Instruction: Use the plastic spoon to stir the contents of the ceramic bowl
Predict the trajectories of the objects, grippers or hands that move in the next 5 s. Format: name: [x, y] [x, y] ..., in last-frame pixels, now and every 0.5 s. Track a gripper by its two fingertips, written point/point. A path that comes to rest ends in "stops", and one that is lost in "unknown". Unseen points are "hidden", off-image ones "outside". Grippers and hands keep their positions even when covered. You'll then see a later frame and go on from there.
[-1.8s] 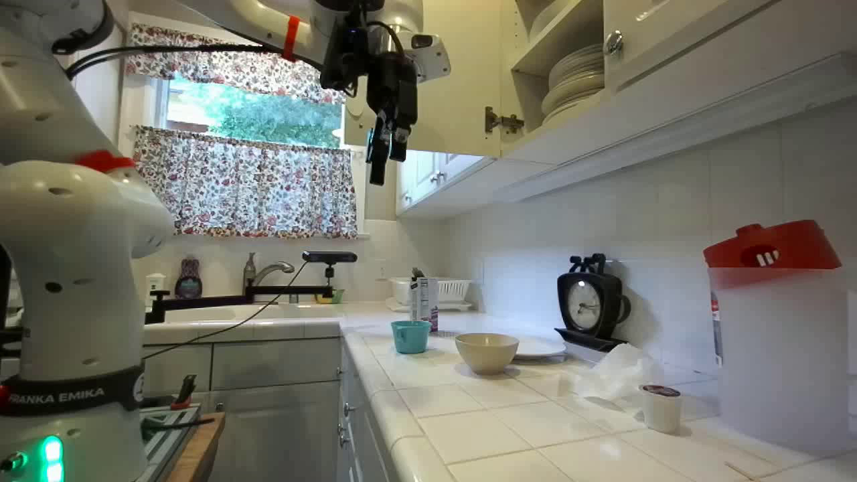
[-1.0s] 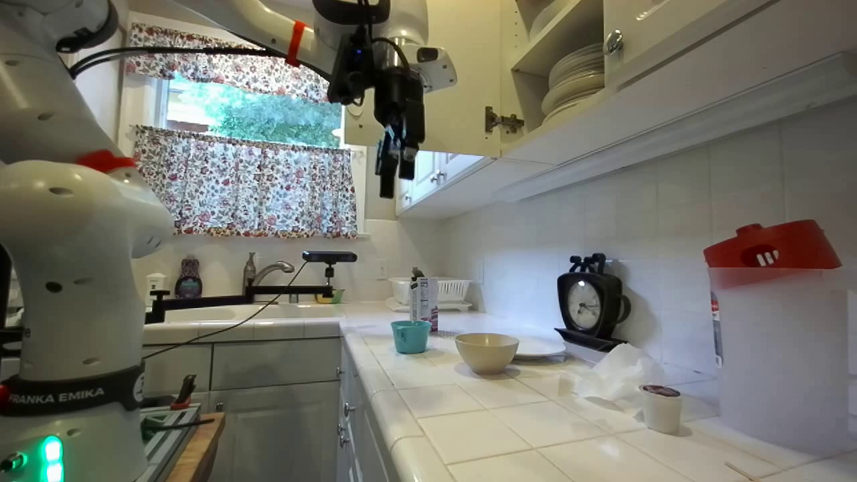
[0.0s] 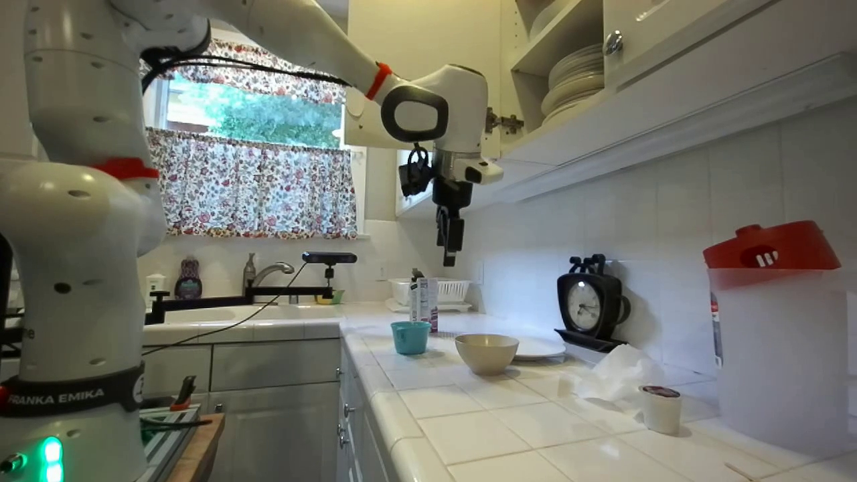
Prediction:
gripper: [449, 265]/[442, 247] [459, 287]/[459, 264] [451, 299]/[459, 272] [442, 319]/[454, 291] [446, 331]/[457, 304] [453, 333]/[462, 305] [460, 334]/[468, 306] [467, 339]/[476, 311] [469, 339]/[477, 311] [466, 338]/[473, 314] [467, 338]/[472, 321]

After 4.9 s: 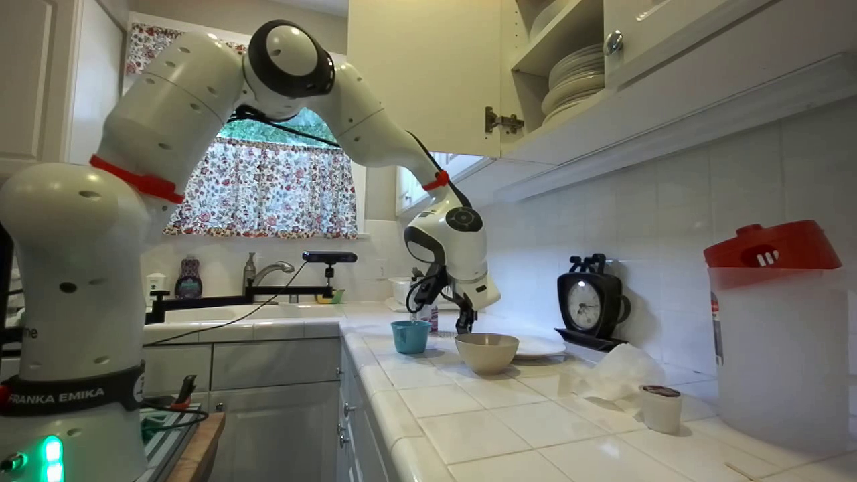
gripper: [467, 338]/[472, 320] [461, 340]/[470, 315] [449, 315]/[460, 292] [450, 319]/[461, 296] [463, 321]/[472, 303] [480, 332]/[489, 315] [481, 334]/[490, 317] [478, 334]/[490, 318] [472, 334]/[487, 320] [473, 341]/[487, 328] [477, 340]/[484, 333]

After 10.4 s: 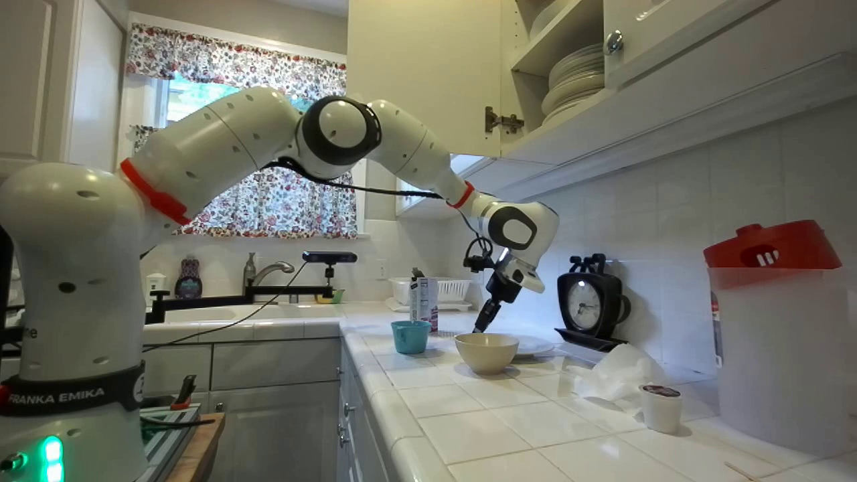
plastic spoon: [474, 335] [474, 334] [464, 321] [452, 305] [428, 305] [420, 305] [430, 303] [438, 305] [441, 314] [441, 320] [442, 325]
gripper: [473, 342]/[474, 341] [475, 340]/[476, 338] [477, 323]/[478, 322] [456, 304]/[457, 303] [426, 305]/[427, 304] [419, 301]/[421, 299] [432, 300]/[434, 297] [444, 295]/[447, 292] [443, 300]/[445, 297] stops

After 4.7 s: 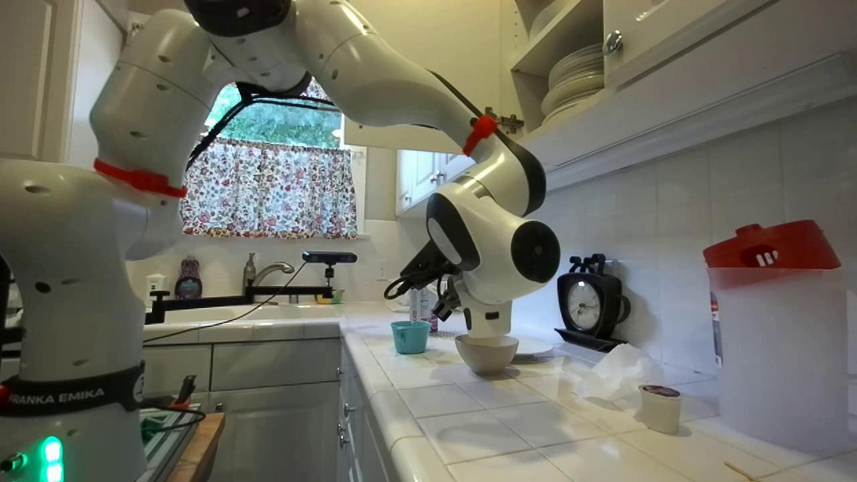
plastic spoon: [441, 323] [444, 327] [448, 332] [454, 339] [461, 339] [460, 337] [455, 335] [453, 338] [452, 340] [455, 340] [466, 337]
gripper: [441, 302]/[444, 298] [444, 307]/[447, 303] [445, 305]/[448, 302] [450, 316]/[454, 313] [462, 324]/[466, 321] [457, 316]/[461, 314] [452, 317]/[456, 315] [450, 324]/[454, 321] [446, 324]/[450, 322] [454, 326]/[458, 324] [467, 322]/[471, 320]

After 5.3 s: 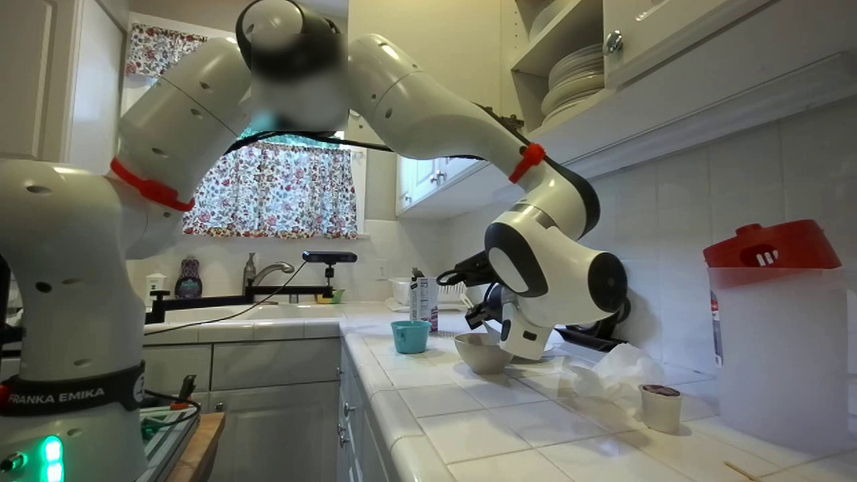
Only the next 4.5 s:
plastic spoon: [473, 331] [464, 332] [449, 334] [440, 338] [442, 339] [454, 340] [465, 339] [455, 339] stops
gripper: [470, 316]/[474, 314] [459, 317]/[462, 315] [446, 318]/[450, 316] [435, 320]/[439, 319] [442, 323]/[446, 321] [455, 325]/[459, 322] [463, 322]/[467, 320] [451, 323]/[455, 321] [441, 322]/[445, 320] [448, 325]/[452, 323]

